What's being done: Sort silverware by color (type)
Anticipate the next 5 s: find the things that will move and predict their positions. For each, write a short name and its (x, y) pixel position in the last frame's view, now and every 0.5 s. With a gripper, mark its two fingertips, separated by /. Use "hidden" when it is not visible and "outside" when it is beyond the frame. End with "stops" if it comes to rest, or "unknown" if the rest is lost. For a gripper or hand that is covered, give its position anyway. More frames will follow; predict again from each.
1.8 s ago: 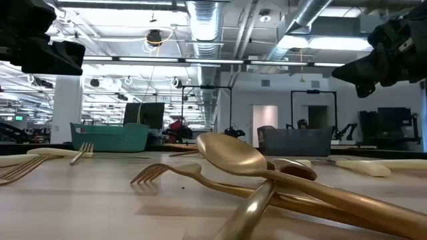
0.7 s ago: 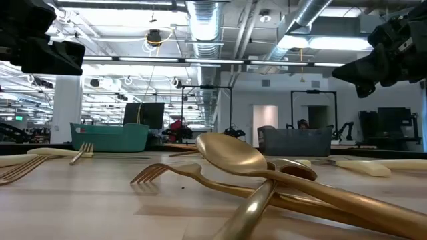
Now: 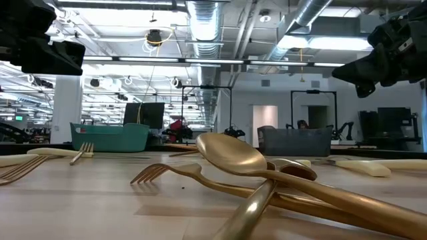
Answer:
gold spoon: (371, 161) (371, 161) (371, 161) (371, 161) (371, 161) (371, 161) (371, 161) (371, 161) (371, 161) (364, 158) (332, 133)
robot's left gripper: (80, 73)/(80, 73) (80, 73)/(80, 73) (80, 73)/(80, 73) (92, 74)/(92, 74) (100, 69)/(100, 69) (115, 59)/(115, 59) (116, 67)/(116, 67) (117, 80)/(118, 78) (116, 73)/(118, 73) stops
robot's right gripper: (334, 76)/(333, 79) (335, 72)/(333, 75) (331, 69)/(330, 71) (328, 58)/(327, 60) (324, 70)/(324, 74) (320, 106)/(321, 109) (311, 104)/(315, 111) (339, 134)/(340, 138) (393, 166)/(389, 166) (377, 165)/(376, 164) (331, 137)/(330, 137)

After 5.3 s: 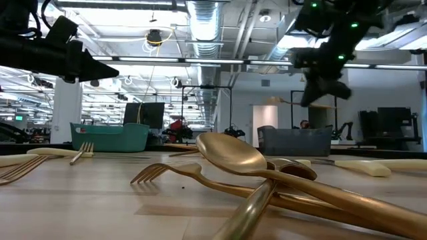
round gold spoon: (197, 149) (197, 149) (197, 149) (197, 149) (197, 149) (197, 149) (197, 149) (198, 149) (199, 149) (201, 150) (211, 150)
robot's left gripper: (116, 76)/(118, 75) (116, 83)/(117, 82) (118, 80)/(119, 78) (125, 80)/(126, 78) (138, 91)/(138, 90) (150, 107)/(153, 106) (179, 137)/(179, 141) (182, 146)/(181, 149) (181, 145)/(181, 148) (179, 103)/(179, 105) (173, 93)/(173, 94)
robot's right gripper: (303, 105)/(303, 104) (295, 105)/(295, 104) (289, 102)/(292, 98) (280, 97)/(283, 98) (290, 104)/(296, 107) (296, 107)/(302, 110) (302, 105)/(307, 107) (300, 114)/(306, 116) (258, 121)/(266, 126) (232, 150)/(240, 152) (254, 148)/(260, 147)

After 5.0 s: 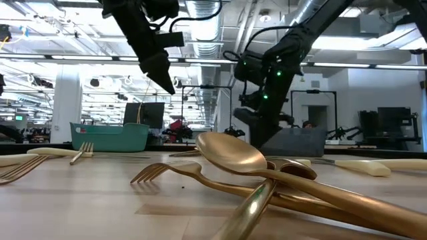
gray plastic basket: (290, 141) (291, 141) (292, 141) (292, 141) (296, 141) (300, 141) (304, 141) stops
slim gold utensil: (196, 153) (196, 153) (196, 153) (196, 153) (196, 153) (196, 153) (196, 153) (196, 153) (196, 153) (190, 152) (185, 151)
robot's left gripper: (173, 93)/(173, 94) (171, 94)/(171, 96) (171, 94)/(172, 95) (171, 94)/(172, 95) (168, 92)/(169, 93) (164, 108)/(165, 109) (167, 107)/(169, 108) stops
robot's right gripper: (254, 148)/(260, 147) (307, 154)/(313, 152) (303, 133)/(310, 134) (239, 109)/(244, 110) (232, 134)/(236, 134) (233, 140)/(237, 142) (246, 143)/(249, 144) (226, 138)/(233, 140) (232, 143)/(238, 145) (230, 148)/(234, 149) (238, 150)/(241, 152)

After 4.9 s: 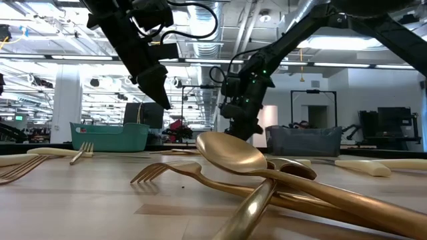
round gold spoon: (211, 151) (212, 151) (213, 145) (211, 108) (194, 97) (170, 86) (140, 82) (132, 98) (120, 107) (99, 115) (106, 116)
robot's left gripper: (167, 107)/(169, 109) (167, 107)/(169, 109) (171, 106)/(172, 107) (203, 78)/(204, 79) (193, 91)/(194, 92) (183, 98)/(183, 98) (147, 81)/(147, 81) (137, 102)/(137, 102) (127, 115)/(127, 115) (111, 122)/(111, 122) (109, 128)/(109, 128)
robot's right gripper: (238, 150)/(238, 151) (244, 151)/(248, 154) (250, 139)/(250, 139) (240, 103)/(240, 103) (221, 91)/(222, 91) (219, 88)/(220, 87) (212, 88)/(218, 84) (223, 107)/(227, 102) (225, 107)/(229, 102) (226, 109)/(230, 103) (239, 101)/(241, 97)

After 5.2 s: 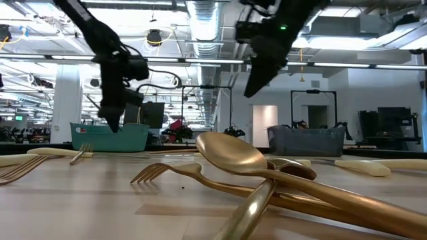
round gold spoon: (108, 116) (101, 136) stops
robot's left gripper: (115, 132)/(115, 132) (126, 115)/(128, 119) (156, 116)/(157, 116) (164, 95)/(164, 94) (159, 115)/(158, 114) (193, 70)/(194, 68) (181, 61)/(182, 57) (145, 67)/(143, 63) (139, 54)/(135, 49) (149, 65)/(148, 61) (156, 70)/(155, 67)
robot's right gripper: (247, 95)/(250, 95) (288, 111)/(293, 115) (300, 118)/(302, 122) (279, 111)/(280, 117) (266, 88)/(269, 90) (311, 104)/(314, 105) (342, 85)/(345, 88) (348, 129)/(345, 132) (398, 148)/(391, 147) outside outside

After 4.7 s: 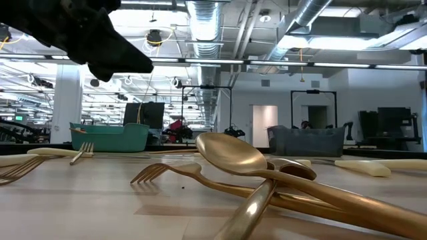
gold fork: hidden hidden (383, 61) (311, 47) (238, 33) (173, 24) (90, 27) hidden hidden hidden hidden
robot's left gripper: (151, 66)/(150, 63) (158, 72)/(158, 69) (169, 57)/(169, 51) (178, 41)/(178, 27) (201, 19)/(203, 4) (206, 1)/outside (86, 14)/(86, 13) outside outside outside (36, 71)/(33, 64)
robot's right gripper: outside outside (369, 68)/(370, 70) (225, 9)/(225, 11) outside outside outside/(217, 12) (221, 9)/(228, 26) (221, 15)/(228, 33) (239, 33)/(247, 48) (265, 60)/(270, 71)

